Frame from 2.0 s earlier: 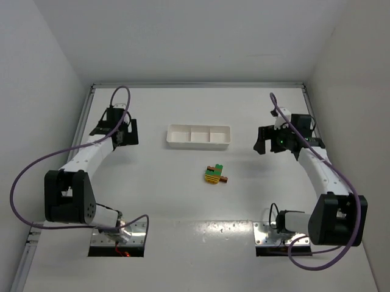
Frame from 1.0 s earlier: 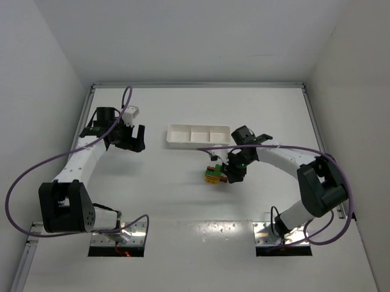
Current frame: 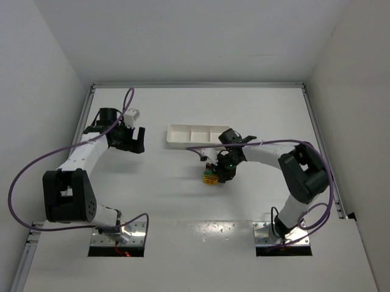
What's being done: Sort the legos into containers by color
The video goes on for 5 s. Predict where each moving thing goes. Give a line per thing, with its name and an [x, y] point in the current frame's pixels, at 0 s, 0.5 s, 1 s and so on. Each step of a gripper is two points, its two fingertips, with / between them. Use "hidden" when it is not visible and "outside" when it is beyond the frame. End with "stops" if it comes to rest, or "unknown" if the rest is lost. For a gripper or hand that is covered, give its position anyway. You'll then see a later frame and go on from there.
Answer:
yellow striped lego brick: [210, 179] [207, 165] [208, 153] [197, 145] [194, 144] [196, 141] [193, 149] [187, 152] [186, 149] [190, 150] [195, 151]
green lego brick: [208, 172] [204, 159] [207, 146] [196, 139] [193, 136] [194, 134] [191, 142] [185, 145] [183, 142] [187, 143] [192, 144]
robot's left gripper: [126, 145]/[144, 150] [142, 147]/[157, 148] [164, 142]/[176, 145] [182, 140]/[192, 142] [188, 139]/[196, 140] [190, 140]/[194, 141] [189, 145]/[193, 146] [180, 150]/[184, 152] [179, 147]/[184, 149] [183, 147]/[187, 149] [190, 147]/[190, 150]
robot's right gripper: [221, 181]/[221, 179] [217, 167]/[217, 164] [219, 155]/[220, 152] [207, 148]/[209, 145] [205, 147]/[206, 145] [204, 144]/[206, 141] [211, 137]/[212, 135] [225, 136]/[227, 135] [220, 140]/[226, 137] [212, 134]/[218, 128] [202, 144]/[202, 136]

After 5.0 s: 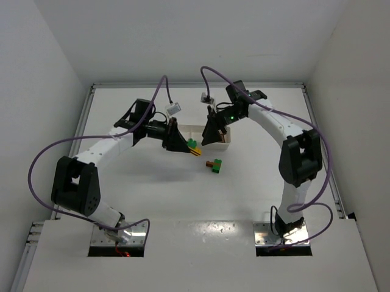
yellow striped lego brick: [195, 151] [195, 151] [197, 148] [201, 149] [192, 151] [182, 135] [177, 126] [177, 127] [183, 137] [182, 137] hidden
green lego brick: [192, 144] [193, 144] [194, 141] hidden [211, 136] [209, 132] [205, 129] [203, 133] [200, 137] [200, 137] hidden
robot's left gripper: [190, 147]/[190, 150] [190, 146]/[191, 150] [192, 144]/[193, 147] [197, 145]/[197, 149] [194, 146]/[195, 150] [175, 143]/[179, 147] [168, 118]/[174, 119] [171, 125]/[177, 127] [167, 124]/[181, 127] [173, 127]/[185, 135] [197, 152]/[198, 166]
robot's right gripper: [202, 144]/[202, 136] [203, 145]/[202, 137] [198, 146]/[196, 135] [195, 145]/[194, 139] [197, 142]/[197, 140] [208, 125]/[210, 123] [201, 126]/[205, 124] [200, 131]/[204, 129] [197, 131]/[204, 127] [220, 148]/[224, 139] [244, 156]/[252, 150]

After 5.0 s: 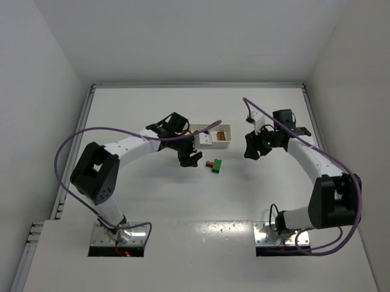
small green lego brick: [218, 162] [218, 162] [218, 162] [218, 162] [220, 163] [204, 151] [196, 150] hidden hidden hidden hidden
green lego brick: [216, 169] [216, 169] [216, 169] [216, 169] [218, 170] [205, 157] [197, 155] [197, 152] [198, 149] [195, 143] [188, 135]
brown lego brick: [211, 164] [211, 164] [211, 164] [211, 164] [214, 166] [200, 154] [193, 153] [192, 151] hidden hidden hidden
robot's left gripper: [197, 153]/[198, 166] [204, 154]/[202, 165] [208, 160]/[206, 170] [211, 162]/[209, 170] [213, 166]/[213, 168] [198, 156]/[199, 158] [189, 153]/[190, 155] [189, 150]/[190, 152] [191, 147]/[192, 150] [191, 147]/[192, 150] [191, 152]/[192, 155]
robot's right gripper: [244, 156]/[252, 150] [258, 152]/[267, 149] [260, 152]/[269, 150] [261, 148]/[269, 147] [259, 148]/[267, 147] [238, 137]/[243, 136] [206, 131]/[209, 129] [197, 140]/[200, 138] [195, 144]/[196, 144] [189, 134]/[190, 135] [194, 128]/[196, 129]

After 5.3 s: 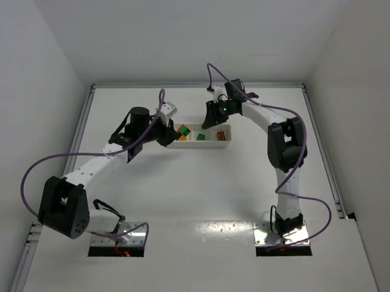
small green lego brick: [204, 127] [205, 134] [207, 138] stops
green lego brick: [184, 130] [181, 127] [178, 126] [181, 127] [184, 128] [185, 132] [195, 135] [205, 130] stops
brown lego brick: [180, 130] [177, 128] [174, 127] [177, 127] [180, 127] [180, 121] [168, 104] [164, 103] [169, 108] [188, 117] [213, 126]
robot's left gripper: [178, 134]/[180, 135] [174, 130]/[176, 131] [171, 129]/[173, 130] [176, 132]/[178, 134] [178, 130]/[180, 132] [177, 130]/[179, 131] [160, 103]/[163, 104] [160, 108]/[162, 109] [162, 110]/[164, 111] [183, 120]/[185, 122] [209, 126]/[211, 127]
robot's right gripper: [204, 127]/[208, 126] [201, 132]/[209, 128] [191, 130]/[197, 129] [184, 126]/[188, 127] [186, 127]/[188, 127] [187, 129]/[188, 130] [194, 137]/[195, 137] [210, 127]/[213, 126] [203, 131]/[208, 128] [212, 118]/[223, 113] [255, 120]/[269, 119]

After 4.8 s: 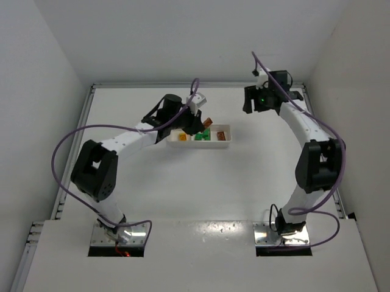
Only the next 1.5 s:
brown lego brick: [207, 123] [220, 128] [219, 133] [218, 134]
robot's left gripper: [202, 126]/[204, 127] [216, 130]/[217, 132] [215, 132]/[221, 138] [200, 111]/[214, 120]
robot's right gripper: [244, 109]/[257, 106] [262, 120]/[277, 119] [267, 120]/[282, 120] [258, 125]/[272, 125]

